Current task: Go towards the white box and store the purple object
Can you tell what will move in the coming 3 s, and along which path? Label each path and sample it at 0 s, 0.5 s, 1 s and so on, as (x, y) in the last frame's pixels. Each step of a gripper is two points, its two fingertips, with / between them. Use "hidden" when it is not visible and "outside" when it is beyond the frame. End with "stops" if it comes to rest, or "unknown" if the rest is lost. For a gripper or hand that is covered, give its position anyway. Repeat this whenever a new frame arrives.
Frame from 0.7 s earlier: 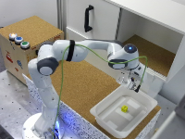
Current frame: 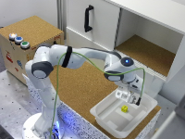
gripper: (132, 93)/(128, 91) (134, 103)/(130, 101) (138, 107)/(134, 105) (138, 109)/(134, 107) (142, 109)/(136, 106) (146, 107)/(135, 101) (142, 97)/(131, 91)

